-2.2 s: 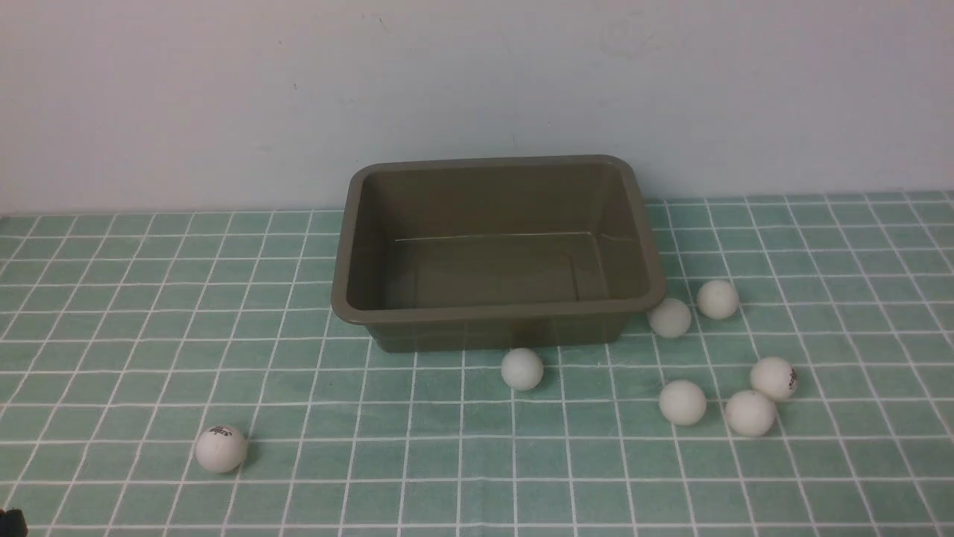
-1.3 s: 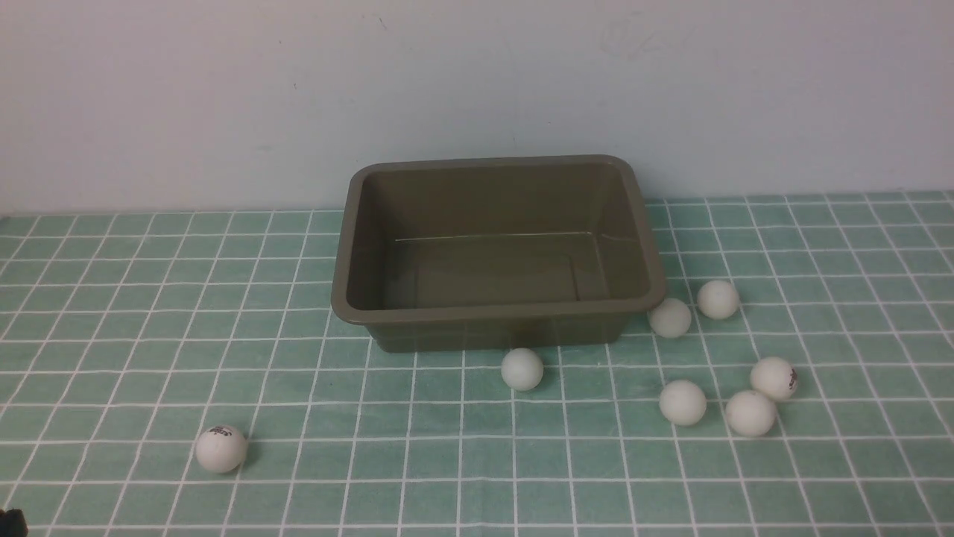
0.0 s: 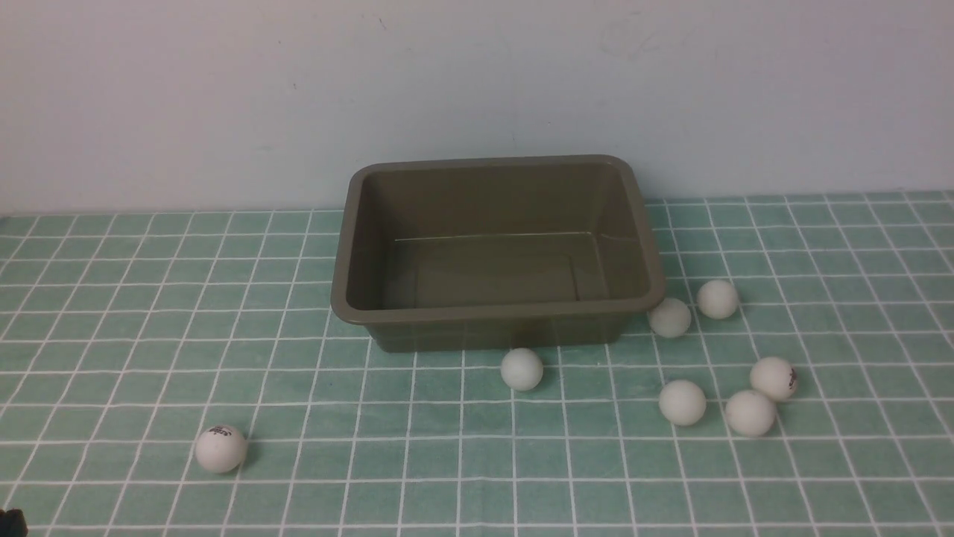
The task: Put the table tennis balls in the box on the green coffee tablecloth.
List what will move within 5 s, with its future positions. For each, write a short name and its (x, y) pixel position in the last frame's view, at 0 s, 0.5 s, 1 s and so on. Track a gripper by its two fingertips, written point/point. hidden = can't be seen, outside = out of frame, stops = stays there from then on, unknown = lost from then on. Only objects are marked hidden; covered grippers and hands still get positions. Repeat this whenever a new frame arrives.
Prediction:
white table tennis ball: (718, 298) (718, 298) (718, 298) (718, 298) (718, 298) (718, 298) (684, 275) (625, 236) (578, 243) (549, 298) (531, 280)
black robot gripper: outside (887, 293)/(879, 262) (767, 240)/(743, 208) (732, 275)/(706, 241) (718, 283)/(696, 251) (703, 292)/(685, 261) (663, 270)/(649, 239) (604, 228)/(596, 195) (558, 225)/(550, 191) (563, 231)/(551, 201) (705, 42)/(698, 25)

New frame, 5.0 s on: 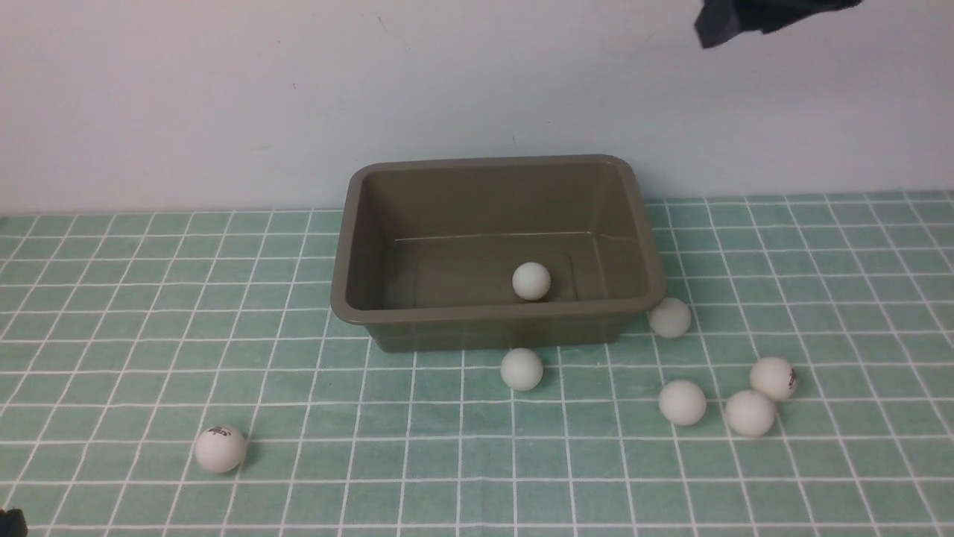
white table tennis ball: (531, 280) (507, 261) (492, 249) (492, 258) (503, 270) (520, 268) (530, 268) (532, 268) (522, 264) (512, 261) (509, 261)
white table tennis ball: (774, 379) (774, 379) (774, 379) (774, 379) (772, 362) (718, 281) (573, 241) (562, 285) (558, 270) (549, 261) (546, 263)
black robot gripper: (705, 42)/(698, 25) (803, 268)/(793, 207) (783, 336)/(765, 292) (760, 354)/(741, 315) (750, 359)/(731, 317) (699, 278)/(686, 239) (556, 230)/(547, 195) (564, 218)/(556, 174) (759, 109)/(753, 51) (769, 328)/(775, 273) (746, 391)/(744, 341)

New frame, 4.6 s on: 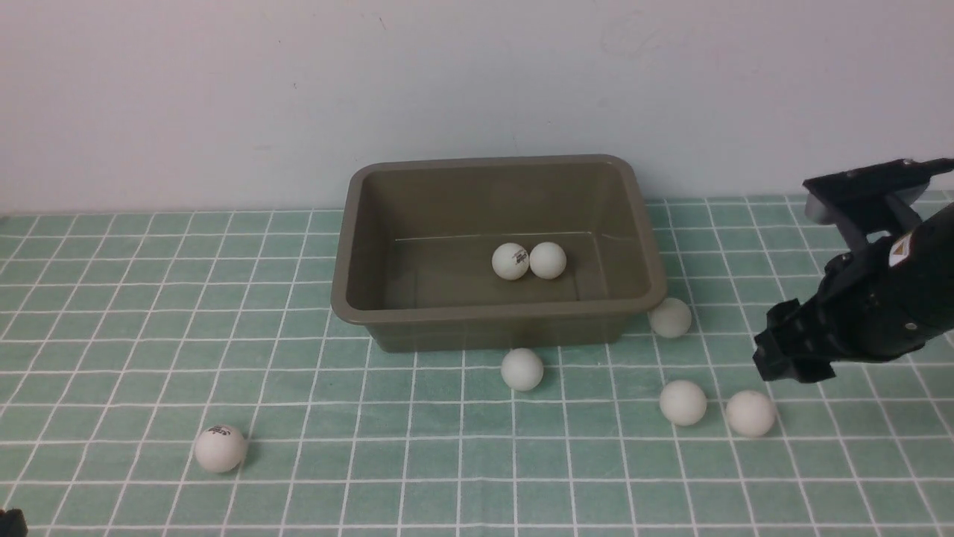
white table tennis ball: (750, 413) (750, 413) (754, 405) (714, 309) (625, 211) (594, 285) (601, 314) stops
black robot gripper: (765, 373)/(772, 319) (741, 395)/(736, 346) (737, 403)/(723, 363) (691, 317)/(678, 280) (603, 217)/(596, 180) (574, 226)/(565, 186) (652, 167)/(653, 114) (780, 214)/(793, 150) (705, 346)/(711, 289) (671, 404)/(662, 363) (666, 413)/(645, 380)

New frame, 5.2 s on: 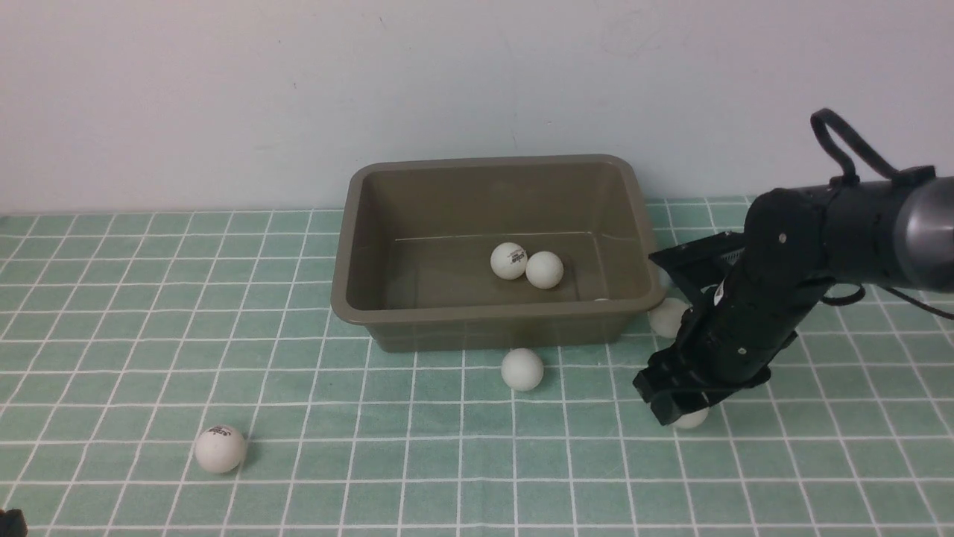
white table tennis ball: (544, 270) (544, 270) (544, 268) (539, 262) (531, 254) stops
white table tennis ball: (687, 407) (620, 200) (580, 266) (558, 287) (550, 279) stops
black robot gripper: (665, 418)/(641, 383) (599, 207)/(608, 160) (562, 248)/(567, 201) (640, 169)/(640, 136) (796, 10)/(790, 0) (814, 233)/(821, 169) (754, 268)/(748, 209) (716, 278)/(716, 226) (684, 287)/(690, 239) (664, 310)/(670, 266) (663, 333)/(669, 294)

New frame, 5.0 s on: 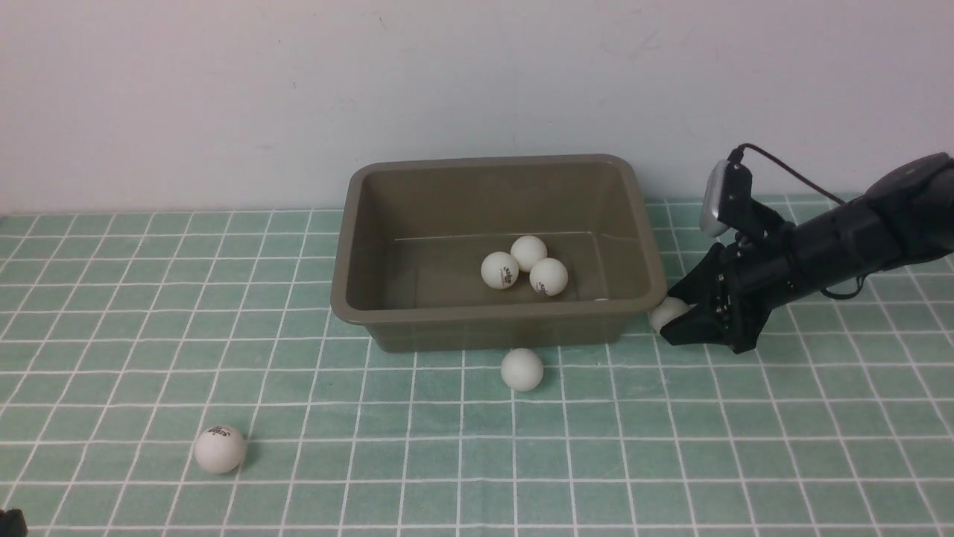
white table tennis ball: (529, 254) (529, 254) (529, 254) (525, 250) (512, 242) (518, 236) (538, 234) (543, 236) (527, 238) (518, 239) (526, 239)
white table tennis ball: (549, 276) (549, 276) (549, 276) (543, 273) (535, 265) (532, 266) (534, 274) (536, 283) stops
white table tennis ball: (671, 316) (674, 309) (674, 180) (603, 259) (572, 274) (570, 265) (571, 270) (579, 274) (585, 266) stops
black robot gripper: (663, 333)/(669, 294) (666, 321)/(672, 286) (663, 197)/(680, 155) (607, 257)/(584, 223) (624, 164)/(582, 126) (720, 226)/(664, 167) (838, 459)/(759, 374) (713, 491)/(693, 415) (560, 476)/(576, 410) (465, 456)/(511, 402) (443, 442)/(498, 389)

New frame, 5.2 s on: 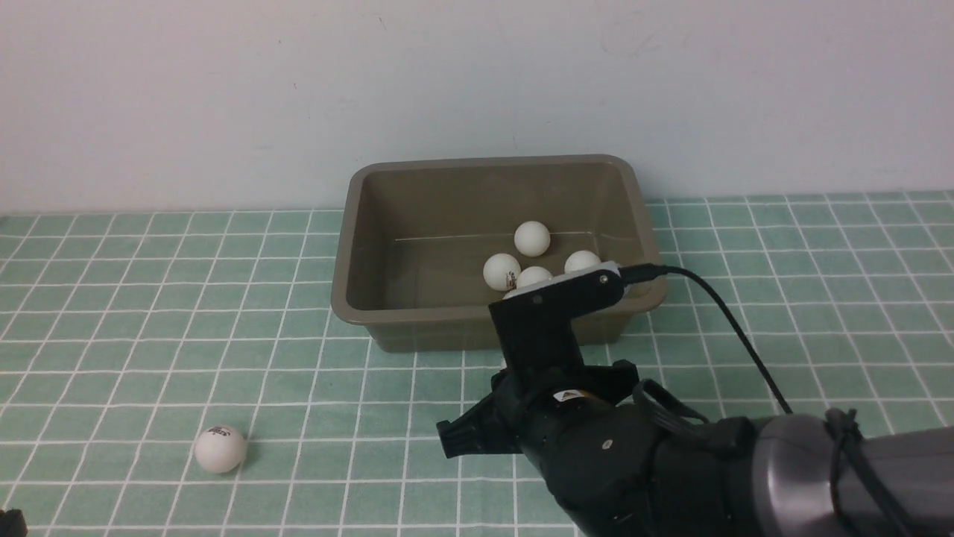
black robot gripper: (443, 439)/(498, 383) (450, 454)/(500, 400) (436, 470)/(469, 423) (453, 450)/(471, 409) (454, 424)/(473, 385) (455, 408)/(474, 371) (453, 419)/(471, 382) (454, 407)/(472, 372) (459, 397)/(483, 362) (391, 460)/(417, 421) (343, 507)/(367, 465)

